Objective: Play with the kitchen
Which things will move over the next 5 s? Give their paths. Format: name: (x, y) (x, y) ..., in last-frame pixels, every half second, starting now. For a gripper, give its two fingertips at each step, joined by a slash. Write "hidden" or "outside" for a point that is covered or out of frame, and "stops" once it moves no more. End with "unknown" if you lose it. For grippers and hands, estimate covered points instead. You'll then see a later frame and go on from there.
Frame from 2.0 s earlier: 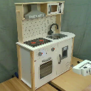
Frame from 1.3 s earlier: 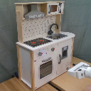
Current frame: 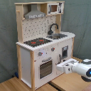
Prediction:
gripper: (57, 64)/(63, 61) (55, 59)/(61, 57) (51, 59)/(57, 58) (48, 59)/(54, 59) (45, 58)/(51, 59) (44, 58)/(50, 59) (44, 57)/(49, 59) (44, 55)/(49, 58) (43, 53)/(47, 57) (42, 51)/(45, 56) (40, 51)/(43, 56)

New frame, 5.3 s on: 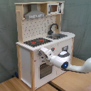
gripper: (39, 51)/(42, 57) (38, 52)/(39, 56) (39, 54)/(39, 54) (39, 54)/(39, 54) (39, 55)/(39, 55) (39, 55)/(39, 55) (39, 55)/(39, 55) (40, 55)/(40, 55) (40, 55)/(40, 55) (37, 57)/(43, 53) (40, 58)/(46, 55)

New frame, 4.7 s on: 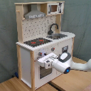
gripper: (38, 57)/(44, 54) (41, 58)/(47, 55) (45, 59)/(51, 57) (49, 62)/(54, 59) (52, 58)/(58, 57) (56, 56)/(61, 55) (58, 56)/(64, 55) (59, 56)/(65, 56) (60, 56)/(64, 57) (59, 56)/(63, 58) (58, 56)/(62, 60)

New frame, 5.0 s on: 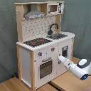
gripper: (58, 56)/(62, 60) (57, 57)/(60, 61) (56, 56)/(58, 61) (54, 56)/(55, 62) (53, 56)/(54, 62) (53, 56)/(53, 63) (53, 57)/(52, 64) (52, 56)/(51, 63) (51, 55)/(51, 62) (49, 55)/(50, 62) (49, 58)/(49, 59)

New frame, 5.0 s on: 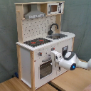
white oven door with window: (46, 70) (47, 70) (48, 71) (49, 72) (50, 73) (50, 74) stops
gripper: (49, 58)/(49, 59) (51, 59)/(51, 59) (52, 60)/(52, 60) (53, 61)/(53, 61) (54, 63)/(54, 63) (54, 63)/(54, 63) (55, 60)/(54, 67) (56, 59)/(55, 66) (57, 59)/(56, 66) (57, 59)/(56, 66) (57, 58)/(56, 65)

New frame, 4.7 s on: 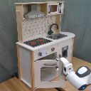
gripper: (57, 59)/(56, 66) (57, 58)/(57, 64) (57, 55)/(57, 62) (57, 52)/(59, 59) (57, 50)/(60, 57) (58, 48)/(62, 54) (60, 45)/(65, 51) (62, 43)/(67, 49) (64, 43)/(70, 48) (65, 43)/(72, 48) (66, 43)/(74, 47)

